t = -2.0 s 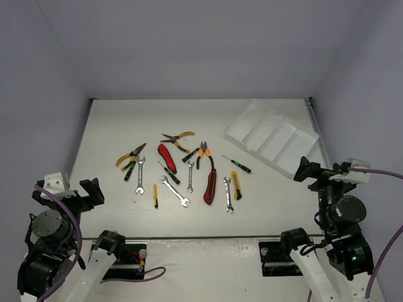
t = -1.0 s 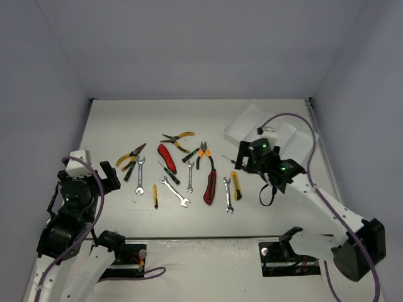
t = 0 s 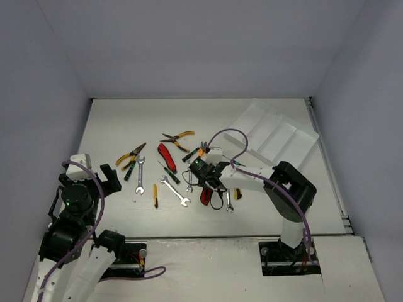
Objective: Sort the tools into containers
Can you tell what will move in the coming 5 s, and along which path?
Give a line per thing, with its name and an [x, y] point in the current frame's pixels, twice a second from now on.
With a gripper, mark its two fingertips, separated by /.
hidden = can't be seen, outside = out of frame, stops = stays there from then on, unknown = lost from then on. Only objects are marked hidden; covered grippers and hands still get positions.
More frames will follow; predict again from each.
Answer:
red and black utility knife: [208, 188] [238, 128] [249, 121] [247, 128] stops
red utility knife: [167, 158] [167, 158] [167, 158] [167, 158] [167, 158] [167, 158] [168, 157] [221, 118] [251, 107] [245, 120] [241, 121]
robot's right gripper: [207, 182]/[212, 183] [238, 122]/[243, 125] [251, 115]/[255, 117] [242, 116]/[254, 121] [180, 135]/[194, 130] [166, 159]/[177, 152] [166, 157]/[170, 154] [189, 124]/[195, 123] [251, 108]/[256, 111] [242, 116]/[248, 121] [242, 123]/[253, 126]

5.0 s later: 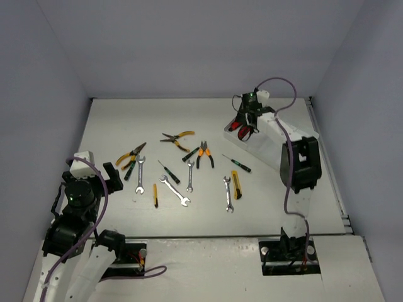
large yellow box cutter: [236, 185] [236, 185] [236, 185] [236, 178] [239, 155] [252, 115] [252, 120] stops
robot's left gripper: [94, 175]/[116, 170] [94, 174]/[116, 170] [94, 174]/[117, 170] [94, 174]/[117, 170] [94, 174]/[117, 170] [95, 174]/[117, 170] [95, 174]/[117, 170] [95, 174]/[117, 170] [136, 179]/[153, 177] [149, 187]/[160, 186] [153, 190]/[159, 189]
robot's right gripper: [242, 123]/[253, 127] [237, 168]/[247, 168] [233, 183]/[242, 182] [236, 184]/[238, 184] [240, 139]/[243, 139] [253, 111]/[255, 112] [249, 114]/[258, 118] [209, 148]/[219, 147] [225, 167]/[236, 166] [234, 174]/[244, 173] [236, 177]/[247, 177]

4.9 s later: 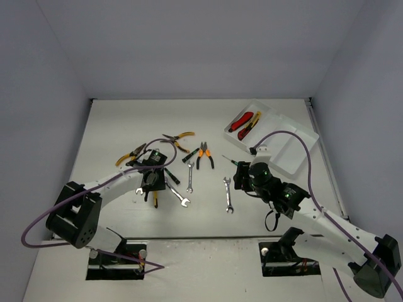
slim yellow box cutter: [156, 196] [157, 195] [168, 178] [180, 171] [184, 166] [187, 160] hidden [242, 123] [242, 126] stops
robot's left gripper: [153, 189]/[159, 188] [158, 188]/[158, 188] [168, 168]/[168, 168] [180, 160]/[180, 160] [182, 156]/[182, 156] [180, 156]/[184, 155] [138, 143]/[159, 139] [108, 155]/[132, 153] [103, 158]/[125, 154] [105, 164]/[127, 162] [106, 165]/[129, 163]
robot's right gripper: [236, 177]/[246, 177] [236, 179]/[246, 178] [218, 177]/[229, 177] [190, 169]/[201, 166] [180, 171]/[188, 167] [182, 168]/[183, 167] [220, 137]/[221, 138] [240, 122]/[241, 123] [239, 123]/[246, 126] [215, 142]/[224, 140] [208, 160]/[214, 158]

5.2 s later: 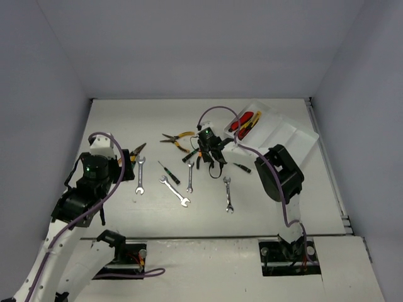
orange and black pliers: [205, 154] [210, 149] [272, 142] [293, 140] [298, 143] [299, 149] stops
yellow needle-nose pliers: [178, 140] [178, 140] [178, 140] [178, 140] [178, 140] [178, 140] [178, 140] [178, 140] [177, 141] [175, 137] [194, 116]
robot's right gripper: [209, 157]/[212, 156] [216, 152]/[217, 152] [279, 144]/[280, 144] [298, 147]/[299, 147] [303, 147]/[304, 147] [296, 143]/[309, 146] [229, 126]/[242, 123] [185, 147]/[192, 141] [179, 149]/[183, 144] [172, 145]/[173, 144] [187, 117]/[188, 116]

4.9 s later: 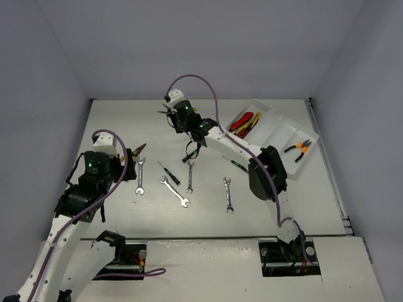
yellow needle-nose pliers: [178, 115] [262, 124] [299, 134] [294, 136] [298, 147] [298, 152] [298, 154] [298, 154] hidden hidden hidden
yellow and black pliers: [130, 157] [130, 157] [130, 157] [130, 157] [130, 157] [130, 157] [130, 157] [130, 157] [131, 156] [132, 153] [140, 142]
robot's left gripper: [111, 164]/[133, 163] [111, 164]/[133, 163] [111, 165]/[133, 163] [112, 165]/[133, 163] [112, 165]/[134, 164] [113, 165]/[134, 164] [113, 165]/[134, 164] [118, 167]/[136, 166] [111, 158]/[122, 157] [121, 156]/[122, 156] [126, 154]/[127, 154]
robot's right gripper: [177, 122]/[178, 121] [261, 127]/[262, 127] [294, 137]/[295, 138] [287, 138]/[287, 139] [294, 145]/[294, 146] [297, 151]/[298, 154] [290, 136]/[297, 145] [271, 145]/[281, 150] [263, 149]/[272, 153] [259, 149]/[268, 152] [256, 149]/[265, 152]

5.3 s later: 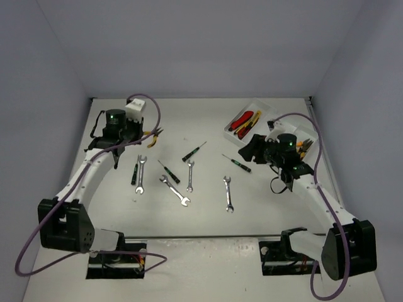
yellow and black pliers: [149, 136] [168, 158] [167, 204] [167, 204] [166, 204] [188, 182] [238, 135] [284, 138] [291, 149] stops
green and black screwdriver: [170, 174] [170, 173] [178, 161] stops
robot's left gripper: [140, 133]/[141, 134] [162, 146]/[162, 146] [162, 141]/[163, 141] [122, 151]/[144, 150] [111, 159]/[135, 158] [108, 158]/[131, 157] [107, 159]/[130, 159] [105, 161]/[128, 161] [104, 161]/[127, 161] [105, 161]/[129, 161] [107, 161]/[130, 162]
robot's right gripper: [240, 153]/[249, 153] [211, 152]/[218, 151] [190, 162]/[198, 163] [174, 203]/[182, 200] [170, 207]/[172, 206] [177, 200]/[178, 199] [239, 141]/[240, 141] [295, 146]/[296, 147] [296, 156]/[297, 156] [278, 141]/[288, 143] [234, 163]/[246, 164]

